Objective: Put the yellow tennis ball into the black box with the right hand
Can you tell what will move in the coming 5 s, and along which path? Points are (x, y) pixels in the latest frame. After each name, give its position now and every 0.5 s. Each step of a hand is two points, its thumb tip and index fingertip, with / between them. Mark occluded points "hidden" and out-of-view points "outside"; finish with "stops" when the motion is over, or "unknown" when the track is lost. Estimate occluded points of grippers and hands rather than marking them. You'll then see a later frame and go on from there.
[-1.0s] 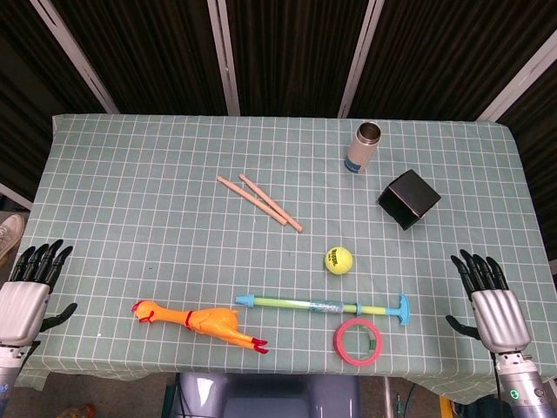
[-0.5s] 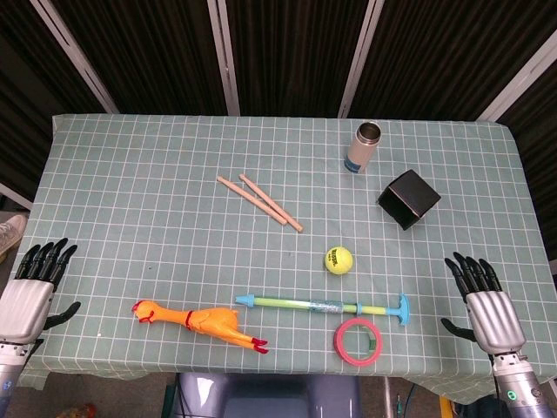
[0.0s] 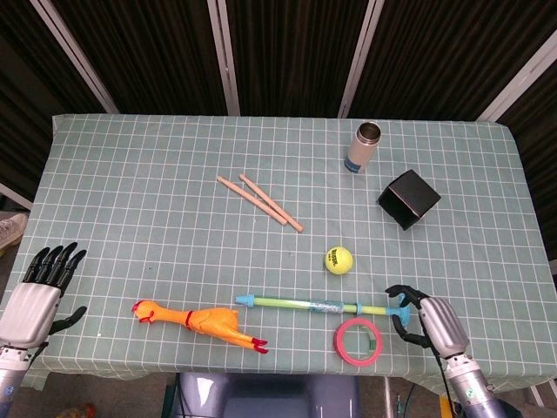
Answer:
yellow tennis ball: (339, 259) (339, 259) (339, 259) (339, 259) (339, 259) (342, 253) (353, 250) (366, 246) (374, 244) (381, 240) (392, 235)
left robot hand: (85, 308)/(85, 251) (86, 309)/(86, 251) (82, 308)/(81, 250) (81, 307)/(80, 249) (84, 307)/(85, 249) (85, 304)/(85, 248) (86, 303)/(86, 247) (88, 302)/(88, 246) (90, 303)/(91, 246) (91, 303)/(93, 246) (93, 301)/(96, 245)
right robot hand: (393, 317)/(386, 291) (344, 316)/(337, 292) (310, 309)/(304, 280) (310, 298)/(304, 268) (323, 294)/(317, 266) (329, 284)/(324, 257) (330, 275)/(330, 246) (341, 274)/(341, 245) (360, 277)/(359, 247) (367, 271)/(367, 241) (373, 263)/(373, 233)

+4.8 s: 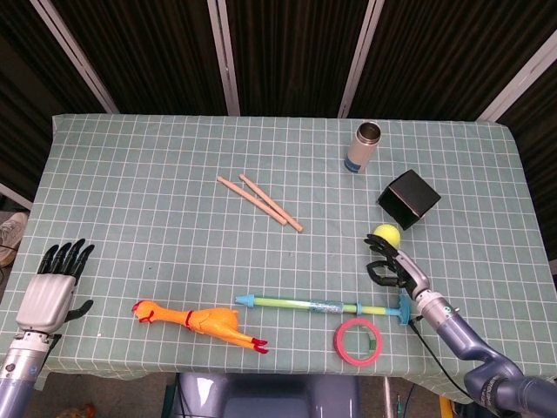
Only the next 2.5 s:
yellow tennis ball: (386, 237) (400, 231) (411, 225) (415, 219) (412, 208) (409, 201)
left robot hand: (92, 301)/(94, 246) (95, 299)/(98, 244) (97, 298)/(101, 244) (100, 297)/(105, 243) stops
right robot hand: (367, 266)/(368, 235) (381, 260)/(380, 229) (394, 257)/(390, 228) (403, 255)/(395, 228) (406, 254)/(398, 221) (406, 249)/(402, 213)

